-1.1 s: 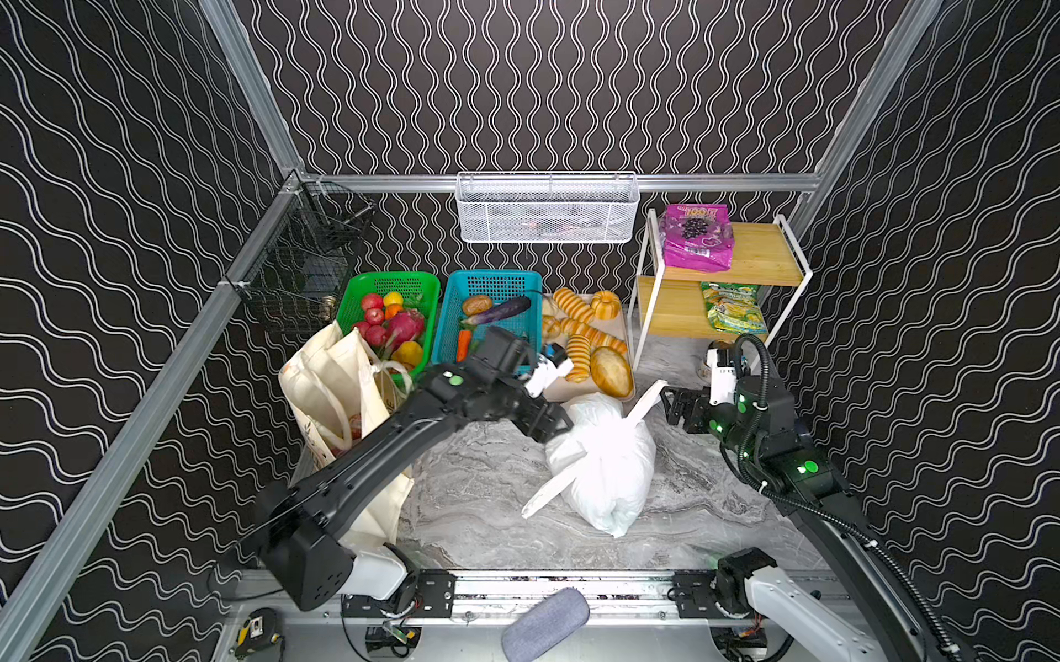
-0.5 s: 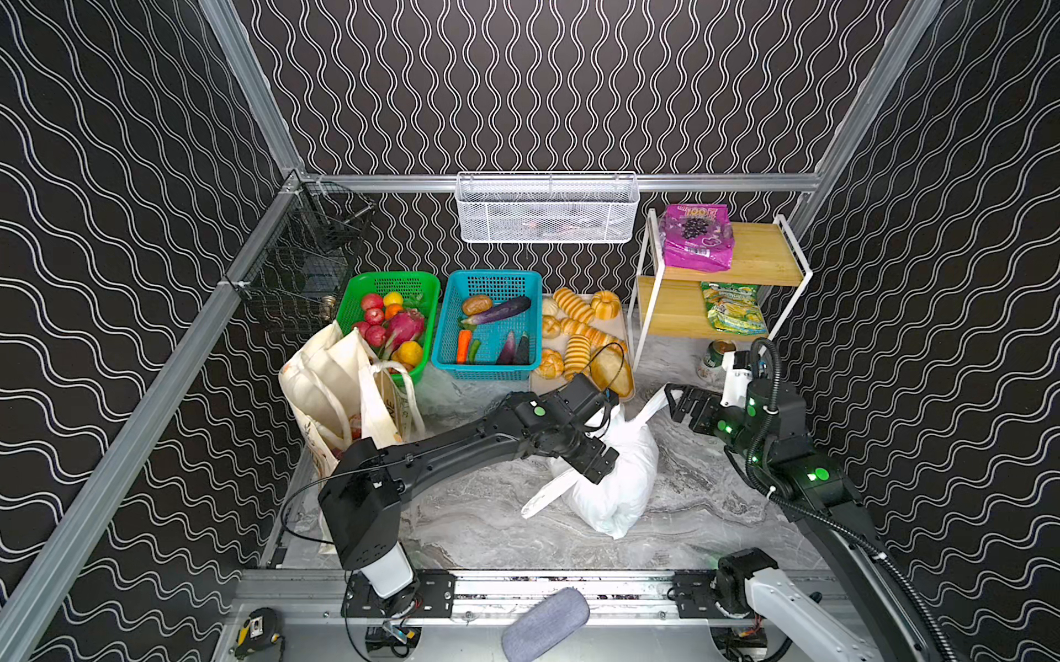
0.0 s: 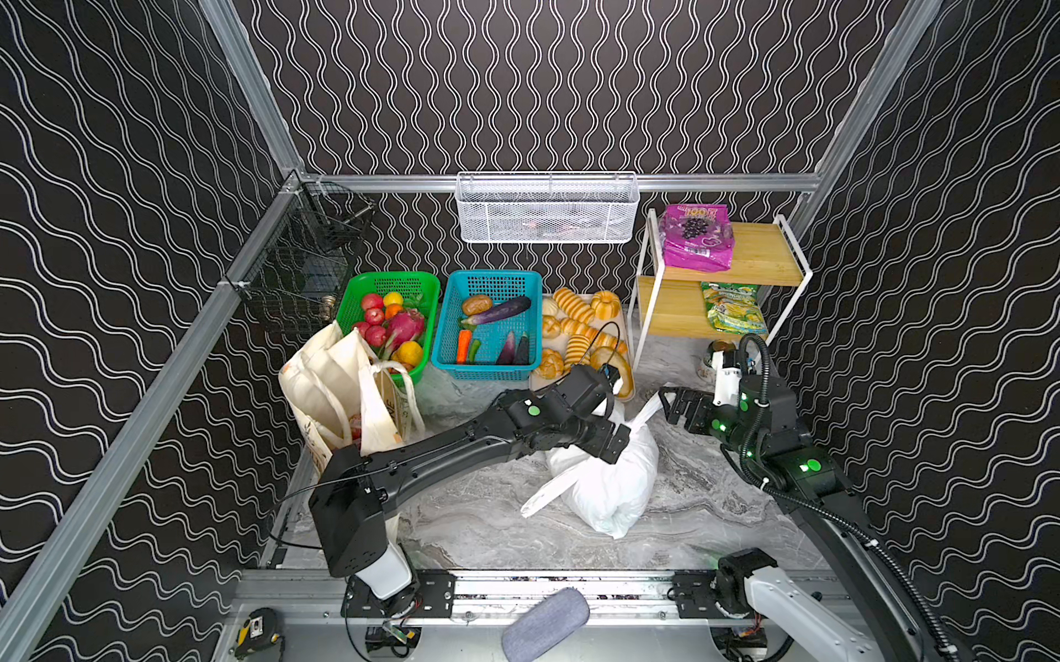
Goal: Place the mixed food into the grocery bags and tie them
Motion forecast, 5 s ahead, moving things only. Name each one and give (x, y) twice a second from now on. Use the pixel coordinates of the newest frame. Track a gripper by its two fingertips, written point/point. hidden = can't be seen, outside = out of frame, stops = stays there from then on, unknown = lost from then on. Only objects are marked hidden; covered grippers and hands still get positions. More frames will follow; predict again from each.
white plastic bag: (603, 462) (600, 471) (589, 442) (560, 384) (423, 330) (385, 325) (366, 329) (396, 340) (373, 369) (380, 391) (388, 416)
cream canvas tote bag: (351, 435) (351, 435) (351, 435) (351, 435) (351, 435) (351, 435) (351, 435) (356, 437) (364, 437) (368, 438) (374, 439)
robot's left gripper: (588, 420)/(628, 442) (582, 438)/(623, 456) (597, 444)/(598, 444) (543, 349)/(544, 349) (405, 305)/(406, 305) (346, 295)/(347, 295) (346, 300)/(348, 300) (369, 317)/(370, 317) (318, 365)/(319, 365) (347, 415)/(348, 415) (377, 422)/(378, 423)
robot's right gripper: (661, 392)/(701, 396) (663, 391)/(703, 396) (664, 391)/(705, 396) (658, 386)/(697, 389) (546, 388)/(562, 378) (409, 421)/(423, 407) (381, 430)/(383, 426) (413, 409)/(413, 408) (425, 398)/(426, 398) (428, 398)/(428, 398) (418, 399)/(418, 399)

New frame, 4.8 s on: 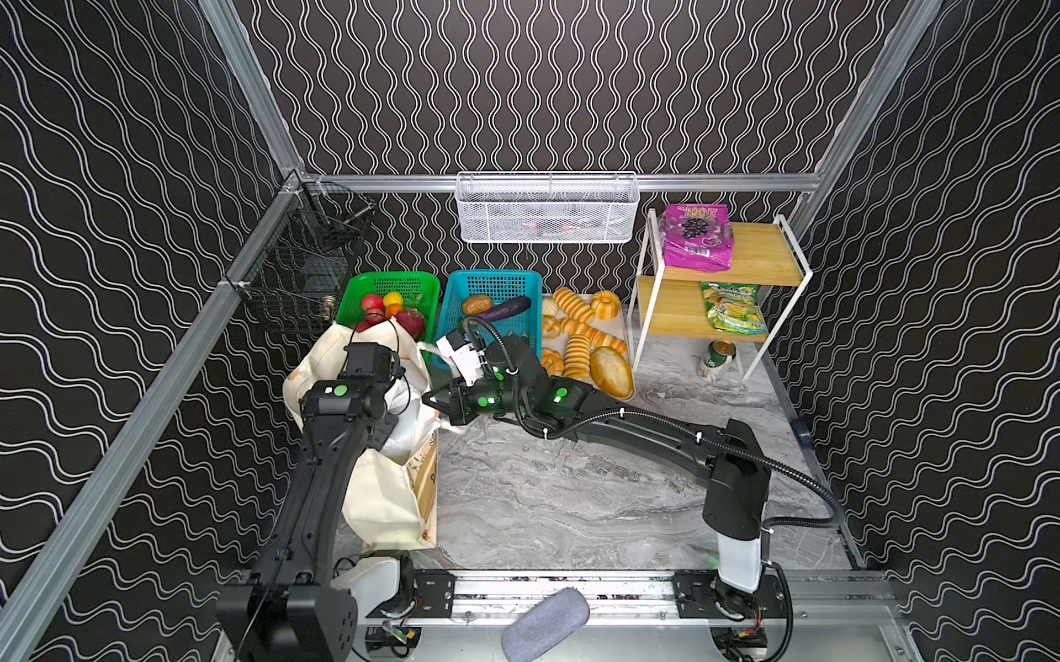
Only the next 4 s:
white plastic bag: (384, 412) (392, 421) (399, 423) (404, 419) (408, 415) (388, 408) (356, 404) (340, 407) (330, 409)
cream canvas tote bag: (368, 437) (380, 441) (388, 442) (391, 440) (393, 438) (380, 436) (356, 435) (339, 434) (328, 434)
robot's left gripper: (361, 428)/(361, 428) (363, 390)/(394, 404) (344, 339)/(400, 348) (487, 315)/(521, 326) (583, 417)/(616, 436) (489, 426)/(525, 437) (419, 410)/(457, 413) (424, 402)/(460, 408) (417, 395)/(455, 399)
robot's right gripper: (423, 398)/(423, 398) (412, 403)/(415, 400) (422, 383)/(438, 372) (563, 327)/(592, 319) (657, 358)/(702, 363) (678, 390)/(725, 394) (702, 391)/(748, 399) (686, 397)/(729, 398) (686, 390)/(727, 392)

